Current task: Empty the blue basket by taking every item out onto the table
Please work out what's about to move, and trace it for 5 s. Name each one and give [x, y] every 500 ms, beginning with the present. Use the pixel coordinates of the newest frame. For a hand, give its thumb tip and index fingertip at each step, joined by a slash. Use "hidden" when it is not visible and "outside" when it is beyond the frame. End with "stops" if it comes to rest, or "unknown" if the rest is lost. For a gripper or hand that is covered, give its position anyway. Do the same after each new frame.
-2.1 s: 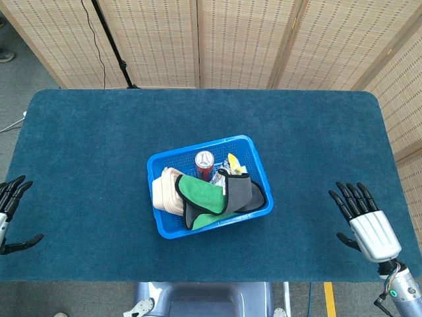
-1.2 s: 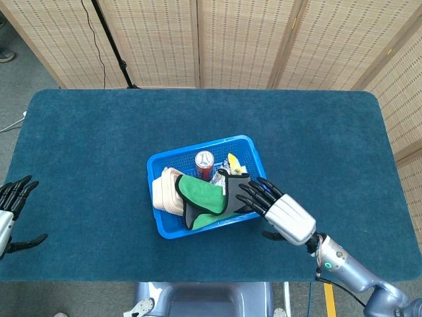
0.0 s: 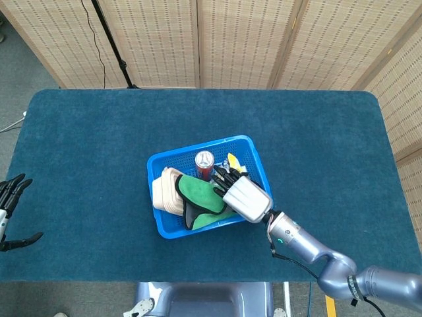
green and grey cloth: [218, 199] [218, 199] [230, 171] [281, 128] [325, 139] [308, 158] [300, 157] stops
left robot hand: [43, 233]/[32, 180] [42, 233]/[31, 179] [42, 233]/[31, 179] [42, 233]/[32, 180] [44, 233]/[34, 180] [55, 231]/[50, 177] [92, 225]/[95, 172] [132, 218]/[141, 167] [155, 216]/[162, 166] [164, 211]/[170, 165] [168, 201]/[172, 162]
right robot hand: [228, 207]/[214, 190] [225, 204]/[213, 192] [242, 175]/[232, 161] [299, 125]/[292, 108] [332, 125]/[328, 111] [318, 160]/[318, 126] [332, 194]/[335, 145] [348, 215]/[354, 168] [351, 215]/[360, 168] [352, 215]/[363, 167] [353, 215]/[364, 167]

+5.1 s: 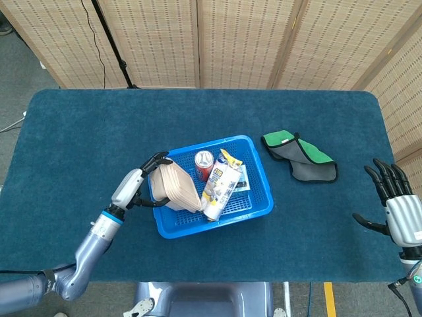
beige food container: [175, 187] [140, 151] [112, 136] [80, 162] [61, 181] stops
red drink can: [204, 166] [204, 166] [204, 166] [204, 166] [204, 166] [204, 166] [204, 166] [204, 166] [206, 164] [193, 143] [152, 125]
left robot hand: [169, 199]/[172, 162] [132, 168]/[128, 126] [105, 148]/[91, 110] [121, 166]/[115, 120] [156, 189]/[169, 139] [181, 186]/[196, 142] [200, 179]/[214, 141] [200, 178]/[214, 151] [204, 172]/[215, 149] [190, 150]/[198, 127] [149, 132]/[153, 107]
right robot hand: [353, 215]/[365, 166] [352, 216]/[362, 169] [346, 218]/[354, 171] [345, 217]/[351, 171] [347, 214]/[356, 167] [352, 210]/[362, 163] [356, 206]/[368, 158] [358, 205]/[371, 157] [359, 205]/[371, 157] [357, 205]/[369, 158] [351, 208]/[360, 160]

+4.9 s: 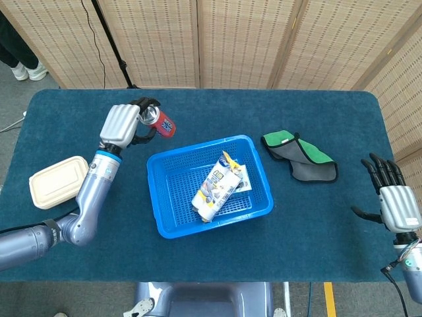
red drink can: [158, 122] [131, 137] [130, 150] stops
white and yellow packet: [218, 187] [218, 187] [218, 187] [218, 187] [218, 187] [218, 187] [217, 186] [216, 185] [211, 183] [202, 172] [163, 155]
left robot hand: [155, 129]/[159, 104] [127, 142]/[130, 119] [128, 154]/[128, 116] [144, 175]/[151, 127] [176, 196]/[182, 149] [199, 199]/[192, 160] [217, 200]/[207, 162] [228, 198]/[219, 160] [227, 191]/[218, 157] [218, 178]/[208, 145] [179, 162]/[167, 126]
right robot hand: [352, 207]/[361, 160] [347, 211]/[353, 163] [347, 211]/[354, 164] [348, 212]/[355, 164] [350, 211]/[357, 163] [351, 210]/[359, 162] [354, 210]/[364, 161] [357, 208]/[369, 159] [358, 208]/[369, 159] [355, 209]/[366, 161] [351, 211]/[360, 163]

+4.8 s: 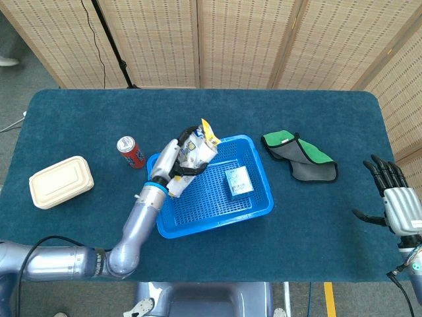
white and yellow packet: [191, 158] [121, 151] [105, 183] [105, 212] [106, 215] stops
small light blue box: [239, 182] [239, 182] [239, 182] [239, 182] [239, 182] [239, 182] [239, 182] [239, 182] [239, 184] [232, 176] [186, 167]
left robot hand: [206, 164]/[196, 129] [138, 158]/[125, 121] [119, 193]/[115, 156] [111, 226]/[117, 181] [145, 219]/[156, 172] [185, 211]/[196, 163] [224, 204]/[229, 159] [233, 203]/[235, 160] [237, 200]/[238, 168] [230, 193]/[231, 159] [184, 186]/[186, 149]
right robot hand: [353, 211]/[363, 162] [347, 213]/[356, 164] [343, 215]/[350, 166] [342, 217]/[348, 168] [343, 217]/[349, 167] [346, 215]/[354, 166] [351, 212]/[361, 162] [351, 211]/[362, 161] [353, 210]/[363, 160] [351, 211]/[361, 162] [345, 214]/[353, 165]

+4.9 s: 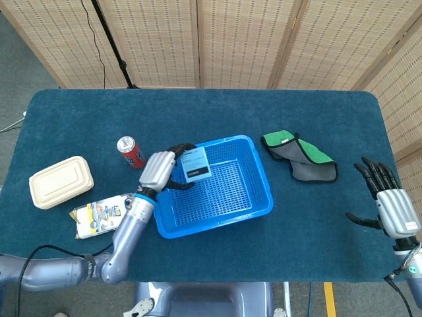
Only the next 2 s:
small light blue box: [196, 165] [148, 174] [119, 178] stops
left robot hand: [194, 184]/[196, 147] [146, 193]/[146, 157] [115, 201]/[114, 161] [93, 210]/[89, 162] [65, 216]/[56, 166]
right robot hand: [346, 213]/[355, 164] [342, 216]/[348, 167] [339, 218]/[344, 169] [340, 217]/[347, 168] [342, 215]/[350, 167]

